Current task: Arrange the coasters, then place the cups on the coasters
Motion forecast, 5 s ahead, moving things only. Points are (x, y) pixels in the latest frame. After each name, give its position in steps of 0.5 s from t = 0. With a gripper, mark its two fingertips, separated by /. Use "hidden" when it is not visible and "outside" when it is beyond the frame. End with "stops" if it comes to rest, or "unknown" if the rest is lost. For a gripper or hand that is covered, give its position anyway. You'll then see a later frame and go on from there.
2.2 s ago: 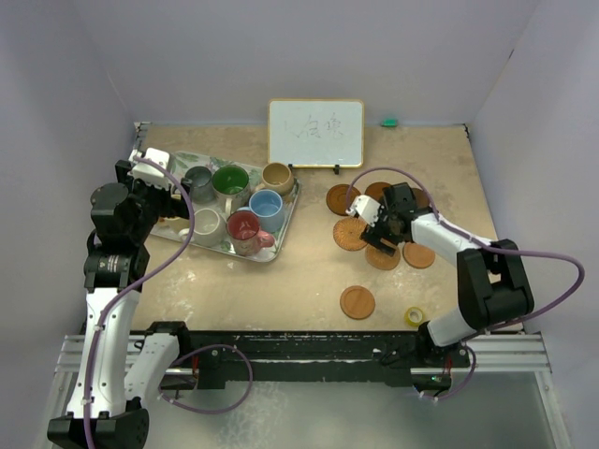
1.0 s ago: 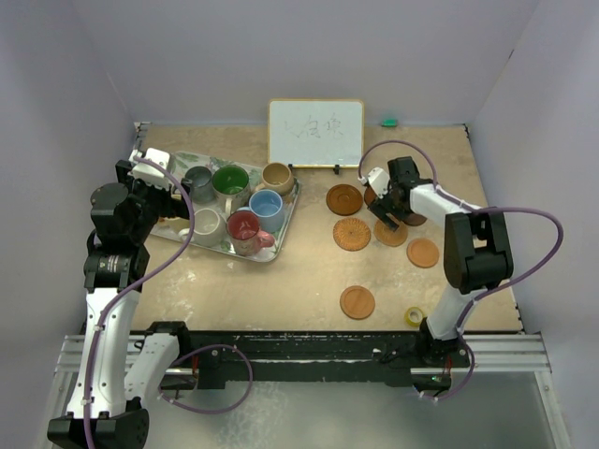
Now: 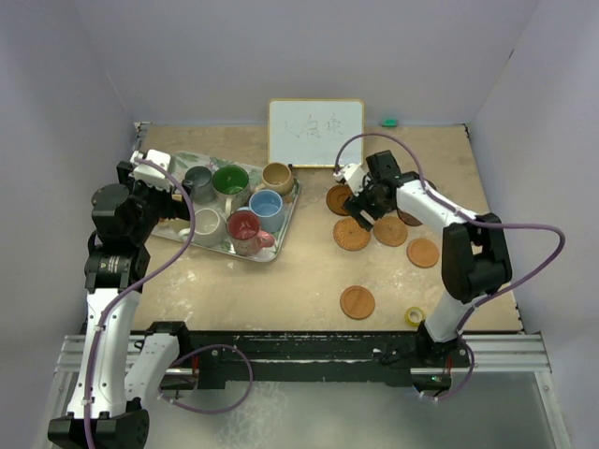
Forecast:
woven rattan coaster: (352, 234) (352, 234) (351, 233) (348, 230) (346, 227) stops
robot's right gripper: (361, 225)/(377, 204) (351, 235)/(365, 213) (350, 235)/(364, 213) (347, 229)/(360, 209) (347, 225)/(360, 205) (347, 222)/(361, 202) (365, 214)/(381, 194) (389, 233)/(407, 214) (388, 230)/(405, 212) (387, 227)/(403, 209) (385, 221)/(402, 203)

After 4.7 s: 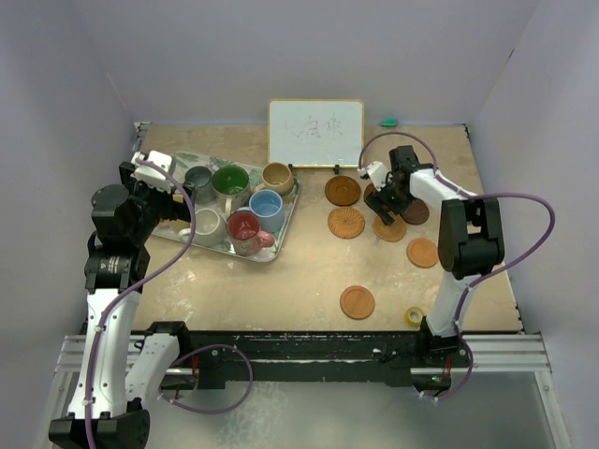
light orange wooden coaster: (423, 253) (423, 253) (423, 253) (423, 253) (423, 253) (423, 253) (422, 254) (411, 253) (388, 254) (368, 258) (359, 259)
robot's left gripper: (156, 175)/(196, 188) (157, 175)/(196, 188) (156, 175)/(196, 188) (157, 176)/(196, 189) (167, 178)/(204, 193) (174, 184)/(209, 199) stops
robot's right gripper: (386, 222)/(402, 205) (385, 220)/(401, 203) (383, 216)/(399, 199) (385, 213)/(403, 195) (401, 233)/(419, 215) (406, 264)/(421, 249) (407, 260)/(415, 253) (394, 262)/(399, 256) (375, 268)/(378, 262) (354, 272)/(355, 266) (345, 271)/(346, 265)

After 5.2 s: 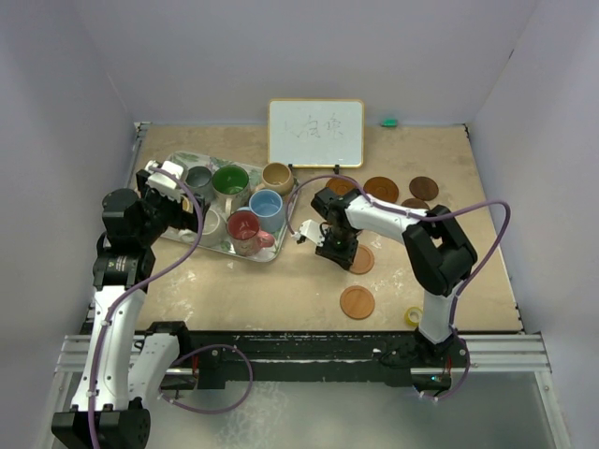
honey wooden coaster: (358, 302) (358, 302) (358, 302) (358, 302) (358, 302) (361, 300) (377, 288) (390, 275) (396, 261) (395, 258) (389, 255)
robot's right gripper: (344, 270)/(346, 264) (337, 266)/(338, 260) (336, 263)/(338, 257) (356, 258)/(361, 242) (360, 291)/(362, 269) (358, 291)/(360, 273) (378, 281)/(381, 265) (396, 262)/(401, 247) (396, 248)/(403, 233) (393, 246)/(400, 232) (386, 244)/(393, 230)

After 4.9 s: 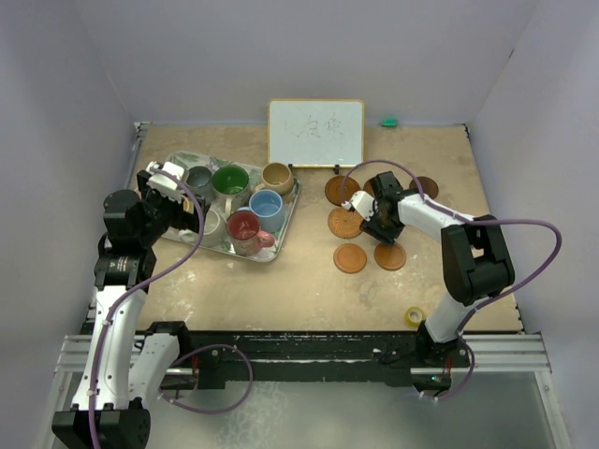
dark walnut coaster: hidden hidden (416, 211) (416, 211) (416, 211) (420, 227) (425, 255) (429, 273) (430, 277) (426, 275) (421, 276)
robot's right gripper: (386, 244)/(393, 230) (388, 243)/(396, 229) (393, 236)/(403, 222) (410, 205)/(424, 196) (415, 211)/(428, 203) (422, 232)/(434, 224) (430, 262)/(440, 253) (430, 281)/(438, 269) (426, 274)/(434, 263) (418, 276)/(424, 264) (410, 283)/(414, 270)

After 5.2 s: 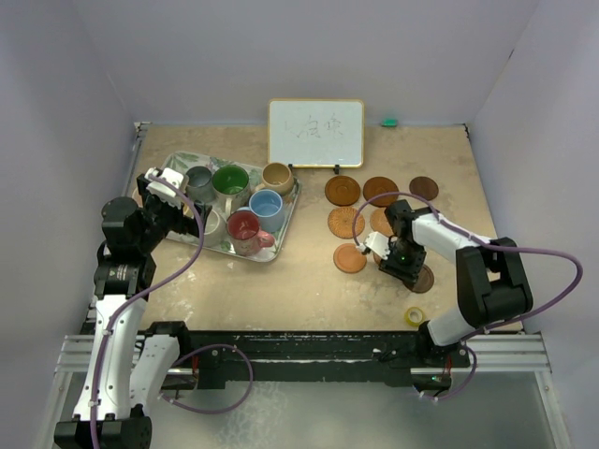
dark walnut coaster: (418, 278) (418, 278) (416, 280) (403, 289) (381, 292) (365, 293) (353, 291) stops
robot's right gripper: (409, 286)/(413, 273) (405, 295)/(409, 282) (401, 298)/(404, 285) (389, 305)/(390, 293) (369, 309)/(369, 297) (346, 305)/(346, 292) (341, 304)/(340, 291) (340, 288)/(340, 271) (381, 225)/(395, 209) (408, 181)/(431, 174) (411, 168)/(434, 167)

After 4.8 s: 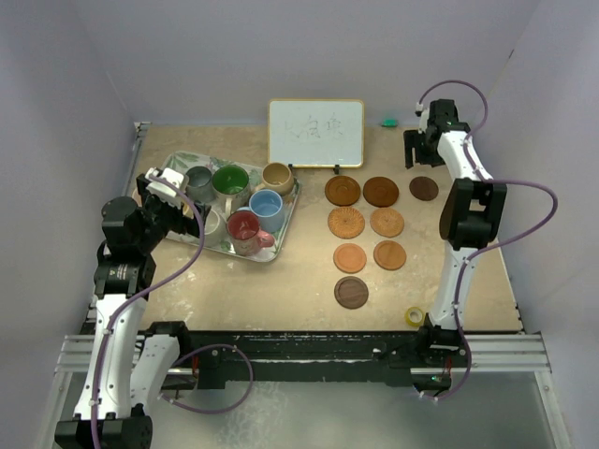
dark walnut coaster: (423, 189) (423, 189) (424, 190) (426, 202) (428, 222) (428, 242) (428, 254) (428, 254) (428, 254) (427, 267) (420, 278)
robot's right gripper: (410, 167)/(433, 165) (412, 173)/(435, 173) (413, 177)/(434, 178) (416, 188)/(434, 188) (419, 215)/(436, 214) (419, 241)/(435, 239) (429, 235)/(446, 233) (428, 244)/(442, 240) (432, 256)/(441, 250) (437, 269)/(443, 263) (434, 276)/(439, 270)

